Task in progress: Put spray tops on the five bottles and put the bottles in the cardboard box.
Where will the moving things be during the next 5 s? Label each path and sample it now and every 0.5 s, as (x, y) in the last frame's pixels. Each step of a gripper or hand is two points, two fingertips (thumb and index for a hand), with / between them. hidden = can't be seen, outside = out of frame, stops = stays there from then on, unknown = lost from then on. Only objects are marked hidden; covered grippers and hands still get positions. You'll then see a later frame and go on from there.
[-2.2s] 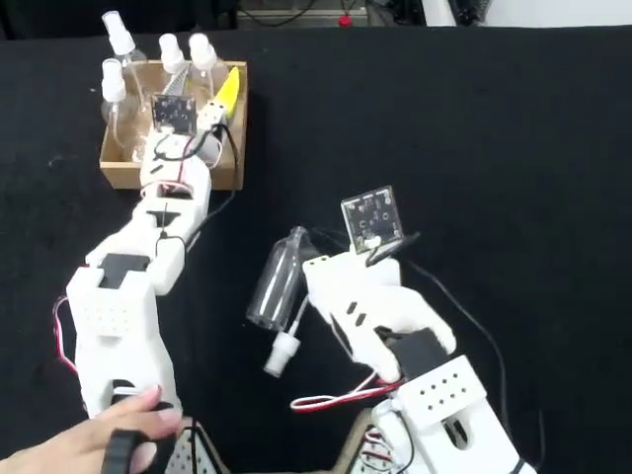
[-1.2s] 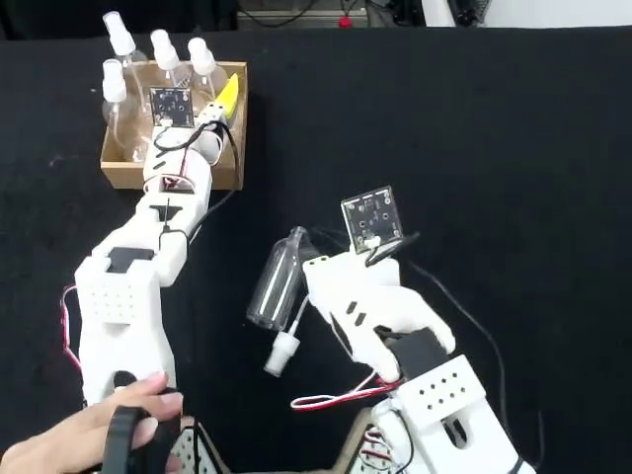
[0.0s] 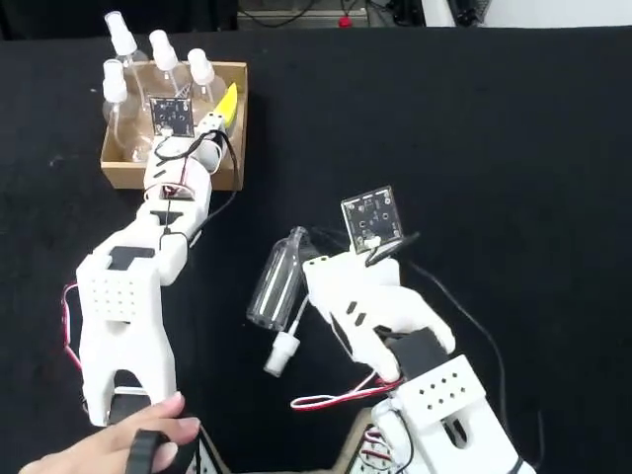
clear spray bottle with white top: (209, 92) (211, 94) (212, 97) (213, 100) (218, 100) stops
left gripper: (192, 81)/(235, 83) (193, 84)/(237, 86) (194, 88)/(238, 88) (195, 91)/(240, 91) (195, 91)/(246, 93) (193, 93)/(249, 95) (188, 95)/(246, 97) (174, 114)/(236, 115) (137, 156)/(205, 152) (148, 196)/(211, 196) (214, 238)/(267, 254)
human left hand: (175, 447)/(199, 425) (171, 450)/(196, 427) (166, 453)/(194, 429) (162, 456)/(192, 431) (161, 462)/(193, 433) (160, 465)/(195, 435) outside outside outside outside outside

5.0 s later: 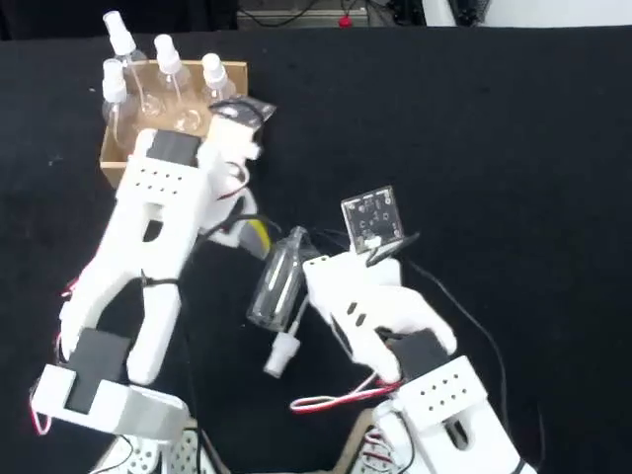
clear plastic bottle: (279, 281) (279, 281) (282, 281) (282, 281) (270, 285) (257, 289) (219, 301) (186, 308) (172, 304) (158, 301) (149, 302)
white spray top with tube: (285, 344) (285, 344) (285, 344) (285, 344) (285, 344) (285, 345) (285, 345) (288, 338) (293, 321) (299, 304) (297, 309)
left gripper: (214, 238)/(267, 254) (248, 248)/(290, 261) (252, 252)/(291, 265) (261, 251)/(299, 262) (257, 254)/(297, 269) (253, 257)/(294, 276) (216, 264)/(259, 284) (180, 269)/(225, 286) (159, 268)/(206, 276) (137, 267)/(187, 267) (126, 270)/(174, 265)
right gripper: (305, 235)/(313, 230) (305, 235)/(313, 230) (305, 235)/(313, 230) (305, 235)/(313, 230) (305, 235)/(313, 230) (305, 235)/(313, 230) (306, 236)/(315, 231) (305, 253)/(310, 246) (300, 295)/(295, 283) (295, 337)/(280, 320) (299, 333)/(280, 322)

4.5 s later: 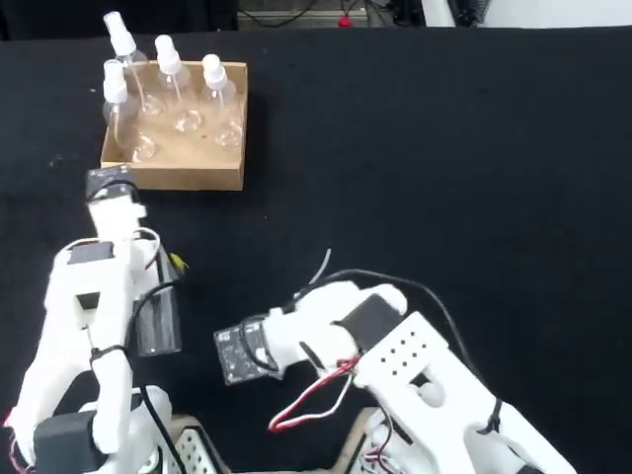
white spray top with tube: (299, 304) (297, 309) (300, 308) (318, 308) hidden hidden (389, 267) (383, 263) (373, 258) (362, 253) (375, 226)
left gripper: (137, 267)/(187, 267) (126, 270)/(174, 265) (123, 271)/(172, 265) (123, 271)/(172, 265) (121, 271)/(170, 265) (122, 271)/(171, 265) (123, 271)/(172, 265) (123, 271)/(172, 265) (123, 271)/(172, 265) (123, 271)/(172, 265) (146, 266)/(196, 267)
right gripper: (295, 337)/(280, 320) (299, 333)/(280, 322) (293, 330)/(278, 314) (301, 326)/(294, 307) (361, 263)/(376, 251) (361, 259)/(377, 247) (361, 254)/(378, 243) (357, 250)/(374, 238) (350, 245)/(367, 234) (343, 241)/(360, 229) (361, 200)/(383, 193)

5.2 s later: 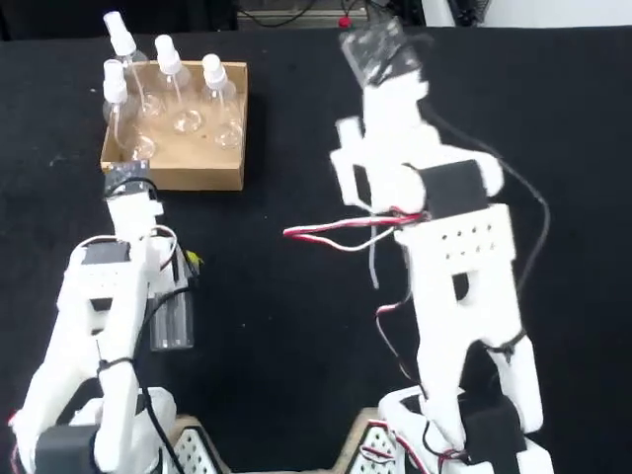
clear plastic bottle: (171, 295) (169, 289) (174, 283) (209, 277) (244, 270) (265, 267) stops
white spray top with tube: (375, 200) (307, 163) (259, 132) (298, 125) (336, 118) (347, 115) (319, 119) (291, 123) (286, 142) (287, 170) (280, 199)
left gripper: (151, 259)/(201, 262) (146, 247)/(198, 252) (149, 237)/(203, 244) (188, 232)/(241, 244) (227, 227)/(279, 245) (251, 224)/(302, 245) stops
right gripper: (364, 172)/(388, 166) (285, 135)/(312, 124) (229, 103)/(260, 88) (271, 92)/(305, 81) (312, 81)/(349, 73) (326, 77)/(365, 71) (299, 85)/(336, 77) (273, 93)/(307, 84) (269, 110)/(303, 104) (272, 140)/(306, 134) (264, 172)/(297, 163)

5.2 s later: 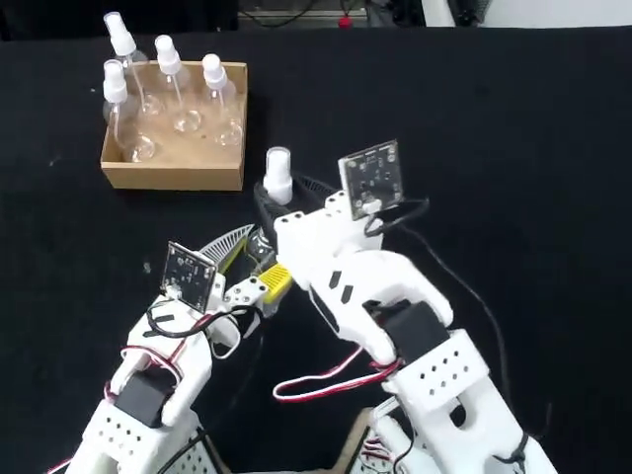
clear plastic bottle: (266, 269) (265, 268) (265, 268) (265, 268) (265, 269) (265, 271) (264, 270) (264, 270) (264, 270) (258, 266) (249, 260)
white spray top with tube: (275, 211) (274, 214) (269, 223) (269, 237) (269, 240) (270, 243) (268, 236) (268, 235) (268, 235) (261, 232) (251, 227)
left gripper: (254, 225)/(303, 248) (253, 225)/(303, 247) (251, 224)/(302, 246) (250, 225)/(301, 246) (251, 227)/(302, 249) (252, 230)/(302, 251) (250, 228)/(301, 248) (250, 228)/(300, 248) (250, 228)/(300, 248) (244, 224)/(295, 243) (233, 218)/(286, 234)
right gripper: (258, 185)/(290, 175) (257, 188)/(289, 178) (252, 198)/(284, 186) (250, 215)/(285, 201) (251, 220)/(285, 205) (253, 225)/(286, 208) (251, 234)/(296, 207) (290, 194)/(309, 181) (296, 165)/(309, 158) (304, 161)/(318, 155) (322, 170)/(336, 166)

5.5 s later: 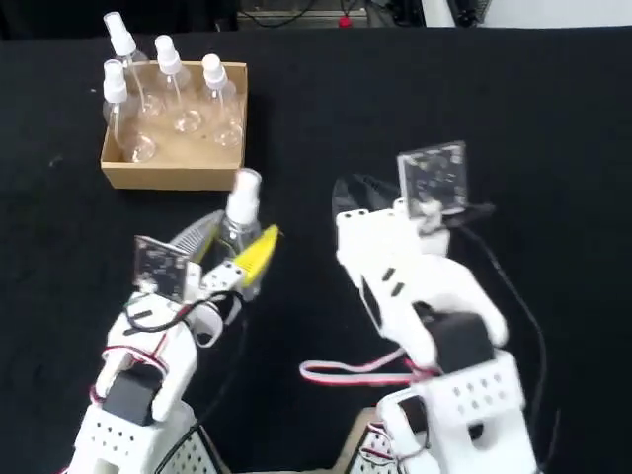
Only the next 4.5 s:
clear plastic bottle: (240, 254) (210, 224) (181, 194) (171, 173) (166, 170) (158, 157) (154, 142) (151, 127) stops
white spray top with tube: (241, 222) (208, 191) (175, 159) (164, 137) (159, 136) (152, 123) (149, 109) (146, 95) (146, 93) (149, 97)
left gripper: (223, 211)/(276, 226) (189, 183)/(243, 190) (154, 154)/(210, 154) (143, 135)/(201, 134) (139, 133)/(195, 132) (131, 117)/(189, 114) (128, 104)/(183, 100) (125, 91)/(177, 86) stops
right gripper: (341, 180)/(354, 176) (325, 207)/(336, 202) (310, 234)/(319, 229) stops

